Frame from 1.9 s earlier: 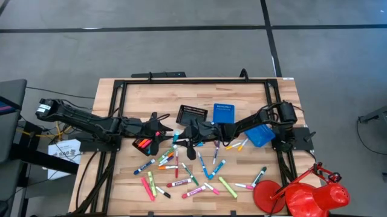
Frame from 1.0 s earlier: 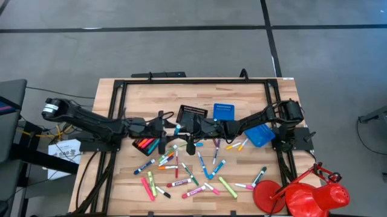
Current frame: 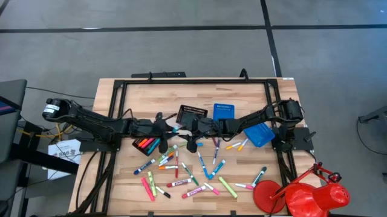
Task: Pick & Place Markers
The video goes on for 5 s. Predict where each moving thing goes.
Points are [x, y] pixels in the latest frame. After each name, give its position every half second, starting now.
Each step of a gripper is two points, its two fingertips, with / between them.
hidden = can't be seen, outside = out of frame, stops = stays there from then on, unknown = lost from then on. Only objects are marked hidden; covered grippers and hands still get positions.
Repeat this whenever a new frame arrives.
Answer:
teal highlighter: [174, 132] [157, 142] stops
pink highlighter: [148, 189] [148, 189] [148, 189] [148, 189] [148, 189] [148, 189] [148, 189] [148, 189] [148, 189] [152, 167] [157, 145]
robot's left gripper: [178, 130]/[179, 133] [156, 133]/[157, 135] [154, 132]/[156, 136] [157, 143]/[156, 147] [151, 172]/[149, 176] [150, 179]/[148, 183] [151, 182]/[148, 187] [150, 186]/[147, 191] [149, 186]/[146, 191] [151, 184]/[149, 186] [156, 144]/[157, 147]
robot's right gripper: [178, 136]/[180, 130] [179, 137]/[180, 130] [179, 140]/[180, 133] [180, 149]/[180, 142] [182, 149]/[182, 142] [182, 147]/[183, 141] [182, 142]/[183, 136] stops

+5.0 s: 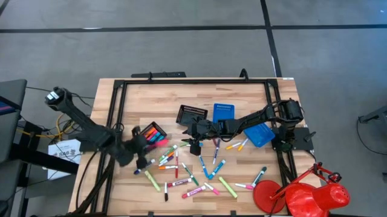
light green highlighter: [152, 181] [153, 181] [155, 179] [153, 181] [153, 181] [155, 176] [154, 162] [152, 148] [152, 143] stops
robot's left gripper: [156, 144]/[157, 147] [150, 140]/[152, 143] [155, 151]/[155, 155] [159, 169]/[158, 174] [155, 177]/[153, 182] [156, 176]/[155, 178] [159, 154]/[159, 157] [152, 142]/[153, 145] [156, 138]/[158, 142] [162, 133]/[163, 137] [163, 120]/[165, 124]
robot's right gripper: [182, 140]/[183, 134] [182, 140]/[183, 134] [182, 140]/[183, 134] [182, 140]/[183, 134] [182, 140]/[183, 134] [182, 140]/[183, 134] [182, 140]/[183, 134] [182, 140]/[183, 134] [186, 142]/[187, 135] [214, 159]/[216, 153] [223, 176]/[227, 172]

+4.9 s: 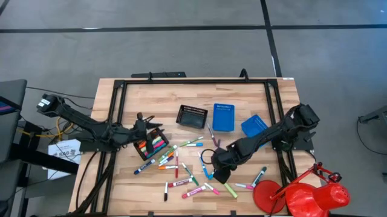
light green highlighter: [228, 187] [228, 187] [228, 187] [223, 184] [212, 175] [188, 141] [183, 130] [182, 129] [181, 129] [173, 132] [158, 137]
light blue Expo marker: [216, 169] [216, 169] [216, 169] [214, 168] [210, 161] [207, 159] stops
thin blue marker: [203, 165] [203, 165] [203, 165] [199, 161] [193, 158] stops
robot's left gripper: [163, 125]/[164, 129] [160, 104]/[163, 107] [163, 105]/[165, 109] [163, 105]/[165, 108] [165, 108]/[166, 112] [174, 129]/[174, 133] [178, 126]/[178, 133] [183, 126]/[183, 133] [185, 129]/[185, 131] [181, 135]/[181, 137] [152, 140]/[152, 142]
robot's right gripper: [223, 175]/[226, 170] [221, 183]/[225, 179] [221, 184]/[225, 181] [220, 179]/[221, 178] [208, 175]/[208, 173] [185, 137]/[185, 134] [178, 130]/[179, 127] [177, 127]/[178, 124] [177, 127]/[178, 124] [180, 131]/[181, 124] [180, 132]/[182, 123]

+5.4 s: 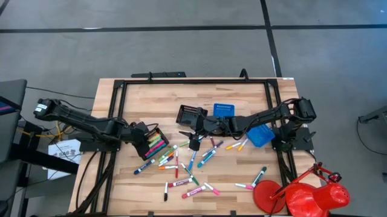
light blue Expo marker: [207, 159] [207, 159] [207, 159] [207, 159] [207, 159] [207, 159] [207, 156] hidden [222, 120] stops
robot's left gripper: [149, 139]/[150, 142] [153, 138]/[155, 142] [164, 137]/[164, 141] stops
robot's right gripper: [180, 132]/[182, 123] [180, 132]/[182, 124] [185, 143]/[186, 135] [204, 159]/[203, 152] [205, 165]/[203, 158] [207, 163]/[206, 159] [207, 164]/[207, 162] [221, 117]/[223, 115] [224, 113]/[227, 112] [221, 117]/[224, 114] [218, 126]/[221, 122]

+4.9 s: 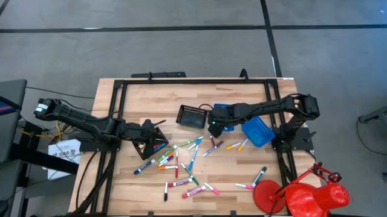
robot's left gripper: [165, 138]/[165, 142] [170, 135]/[169, 140] [171, 127]/[171, 131] [171, 123]/[171, 127] stops
robot's right gripper: [218, 124]/[222, 120] [225, 149]/[227, 144] [231, 150]/[233, 145] [231, 148]/[233, 143] [229, 146]/[230, 146] [236, 137]/[237, 136] [255, 129]/[256, 129] [255, 133]/[257, 132] [249, 135]/[253, 132] [239, 143]/[242, 141] [243, 151]/[246, 148]

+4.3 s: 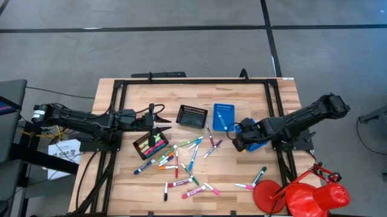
white marker with yellow cap: [243, 145] hidden hidden hidden hidden hidden hidden [251, 132] stops
robot's right gripper: [242, 139]/[246, 136] [236, 152]/[239, 150] [244, 146]/[248, 143] [241, 148]/[244, 146] [237, 146]/[237, 145] [257, 133]/[258, 133] [251, 138]/[256, 134] [240, 163]/[243, 157] [244, 188]/[246, 182] [245, 187]/[246, 182] [241, 164]/[242, 162]

